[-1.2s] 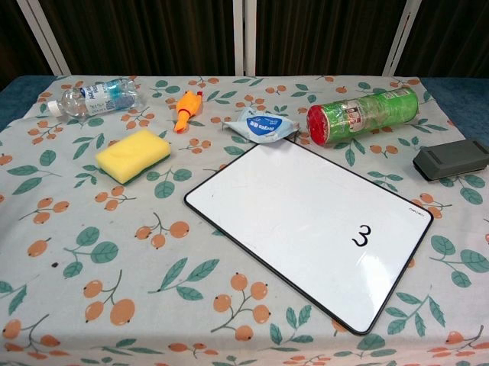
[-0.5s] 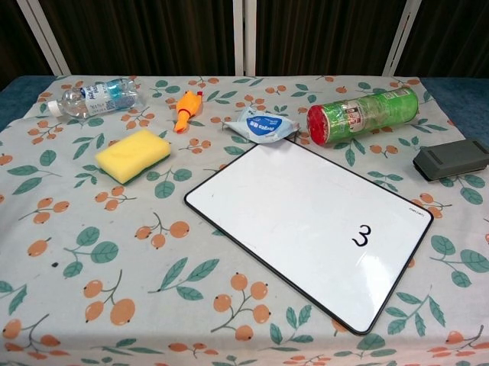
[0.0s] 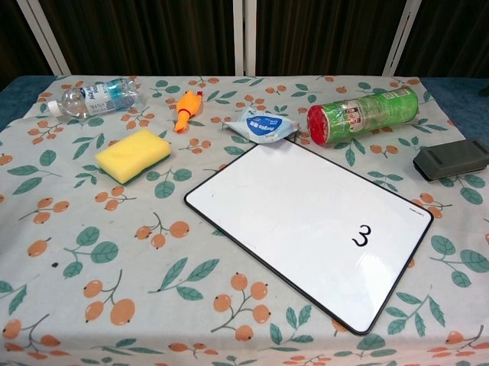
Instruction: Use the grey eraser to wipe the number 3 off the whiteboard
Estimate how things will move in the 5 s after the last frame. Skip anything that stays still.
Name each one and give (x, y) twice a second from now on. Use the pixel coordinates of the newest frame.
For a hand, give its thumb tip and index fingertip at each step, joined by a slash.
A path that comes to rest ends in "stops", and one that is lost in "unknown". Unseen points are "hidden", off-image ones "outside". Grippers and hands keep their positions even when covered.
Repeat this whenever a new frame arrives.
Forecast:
grey eraser: (454, 159) (454, 159) (454, 159) (454, 159) (447, 151) (439, 141) (387, 210) (384, 246) (371, 238) (339, 219) (361, 233)
five-fingered robot hand: (487, 161)/(478, 93) (470, 174)/(431, 116) (455, 174)/(423, 135) (450, 174)/(425, 146) (443, 166)/(419, 138) (436, 156)/(412, 127) (393, 230)/(355, 201) (393, 262)/(355, 235) (377, 255)/(342, 228) (343, 236)/(311, 210) (366, 251)/(332, 224)

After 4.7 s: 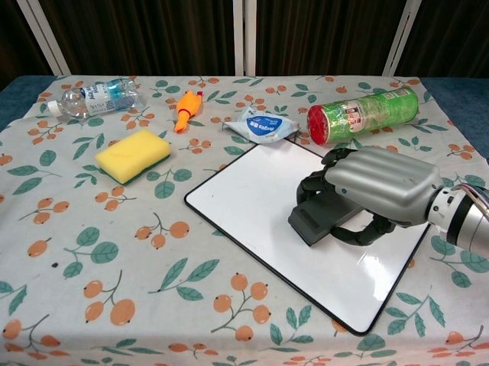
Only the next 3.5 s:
grey eraser: (328, 213) (384, 246) (361, 221) (358, 212) (394, 212) (460, 139) (435, 158) (435, 158)
five-fingered robot hand: (332, 230)/(300, 204) (390, 265)/(354, 236) (364, 241)/(333, 213) (359, 231)/(330, 203) (396, 232)/(364, 202) (455, 155)/(432, 125) (430, 172)/(408, 146) (478, 164)/(452, 86)

